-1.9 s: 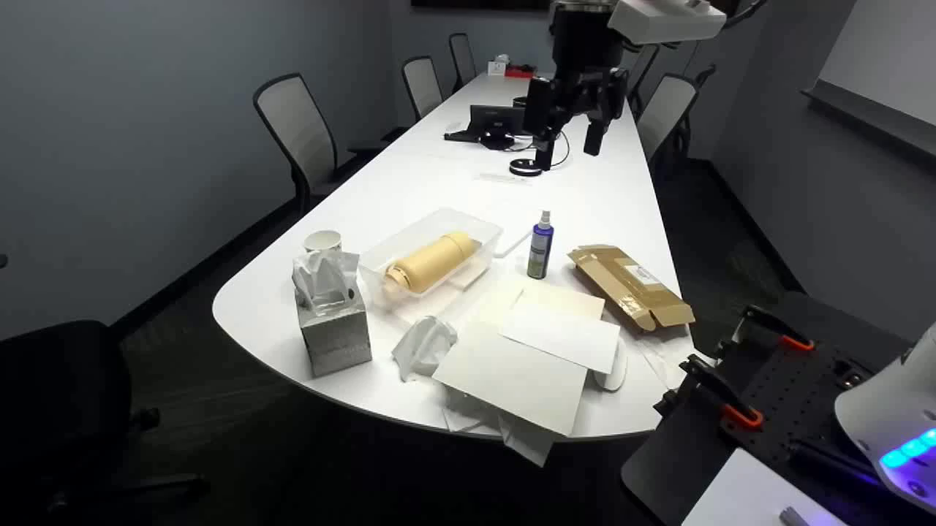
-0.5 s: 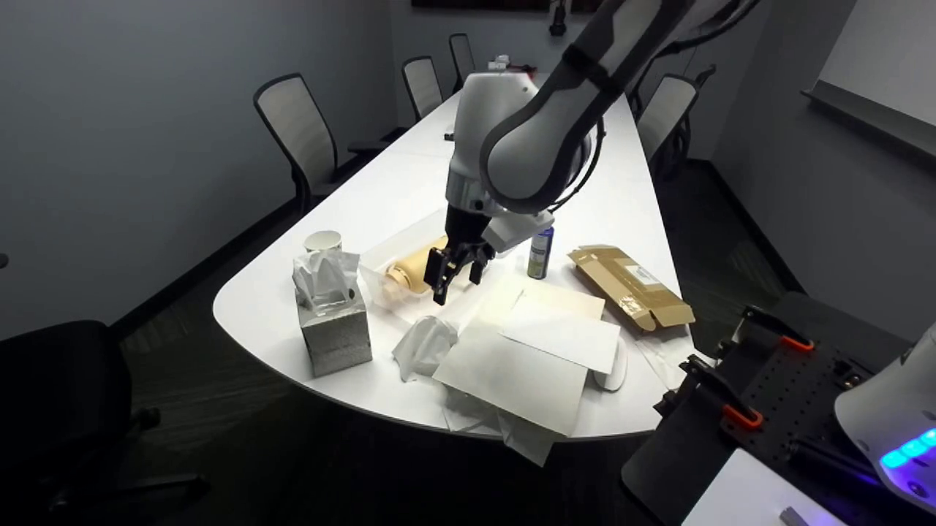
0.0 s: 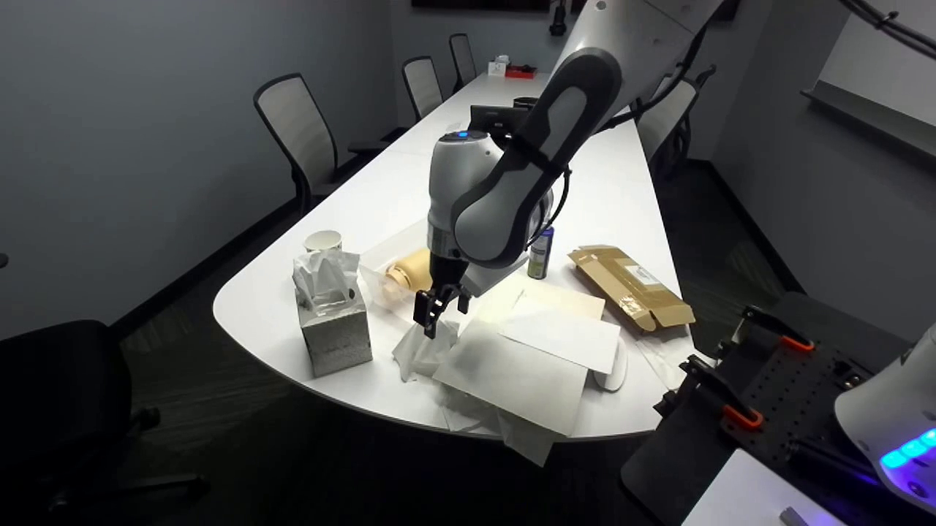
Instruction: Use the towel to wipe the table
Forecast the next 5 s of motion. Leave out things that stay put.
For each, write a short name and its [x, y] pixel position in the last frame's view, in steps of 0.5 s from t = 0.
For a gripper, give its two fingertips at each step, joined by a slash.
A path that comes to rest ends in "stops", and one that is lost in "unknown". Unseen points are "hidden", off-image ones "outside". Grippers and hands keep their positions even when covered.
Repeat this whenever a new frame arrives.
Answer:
white paper towel: [424, 348] [424, 348] [416, 340] [414, 321] [459, 283] [535, 235] [608, 194] [624, 186] [603, 202] [576, 219] [562, 234]
gripper: [460, 311]/[431, 333] [452, 324]/[427, 347] [443, 334]/[434, 343] [419, 319]/[419, 319] [457, 283]/[457, 284] [553, 235]/[552, 235] [641, 187]/[641, 187] [644, 184]/[644, 184] [617, 202]/[616, 202] [590, 220]/[590, 220] [573, 231]/[572, 232]

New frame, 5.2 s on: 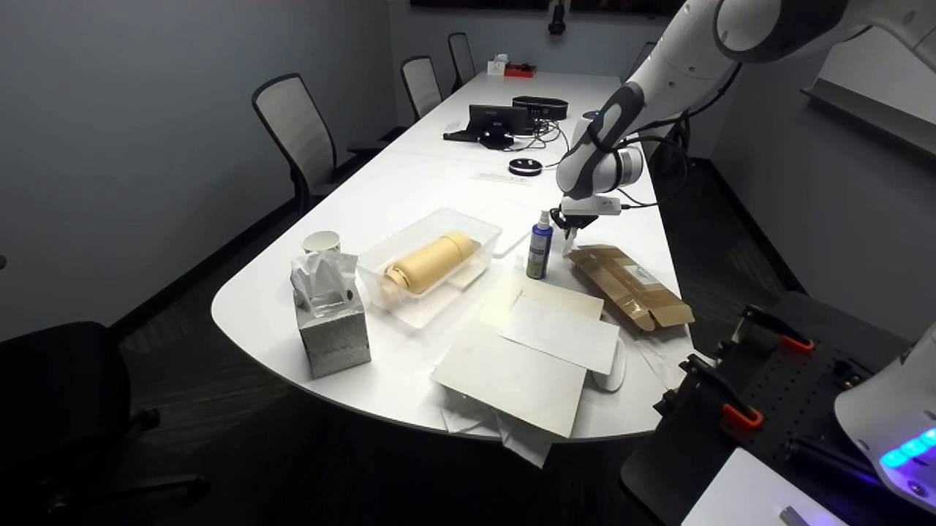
gripper: [569, 237]/[569, 237] [561, 249]/[560, 249] [570, 259]/[570, 259] [568, 245]/[568, 245] [561, 241]/[560, 241] [548, 240]/[548, 240] [551, 247]/[551, 247] [567, 250]/[567, 250] [570, 238]/[569, 238] [555, 238]/[555, 238] [550, 241]/[549, 241]

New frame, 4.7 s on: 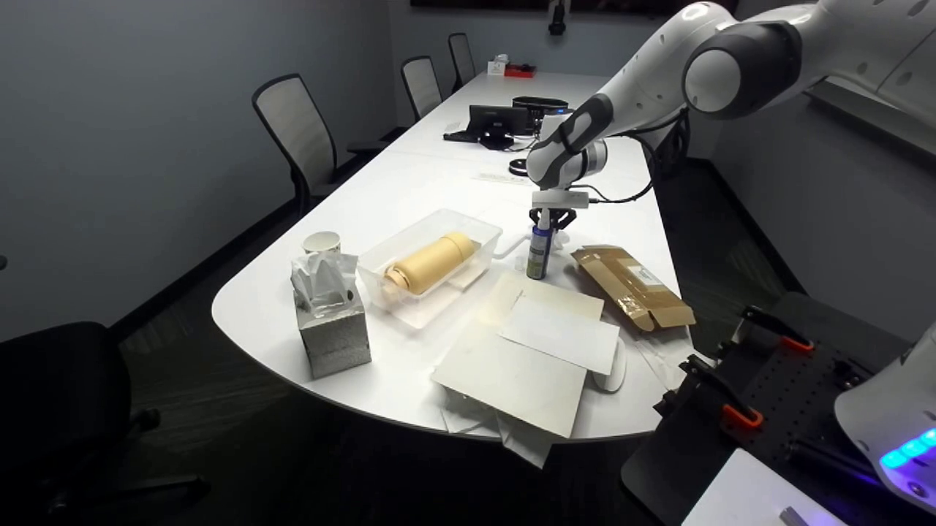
white paper towel: [546, 240] [547, 241] [554, 227] [556, 203] [537, 179] [492, 189] [448, 229] [440, 276] [431, 324] [415, 340] [389, 358]
gripper: [552, 239]/[551, 239] [548, 243]/[548, 242] [560, 238]/[559, 238] [567, 206]/[566, 206] [557, 178]/[557, 178] [506, 185]/[506, 186] [464, 233]/[463, 234] [461, 280]/[461, 280] [446, 320]/[446, 320] [426, 336]/[427, 336] [411, 330]/[414, 339]

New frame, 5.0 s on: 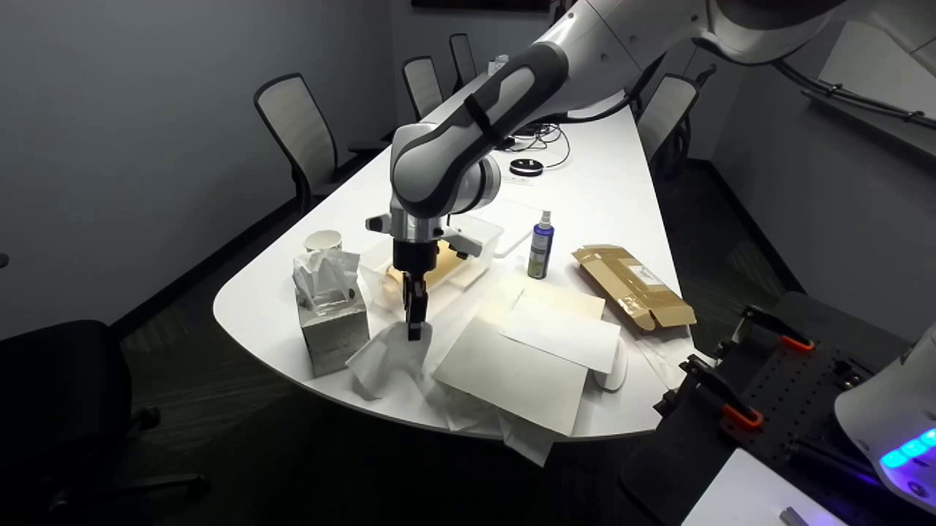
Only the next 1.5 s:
white paper towel: [389, 358] [395, 377] stops
gripper: [411, 330]/[414, 339] [404, 297]/[413, 313] [427, 242]/[432, 259] [471, 208]/[463, 227]

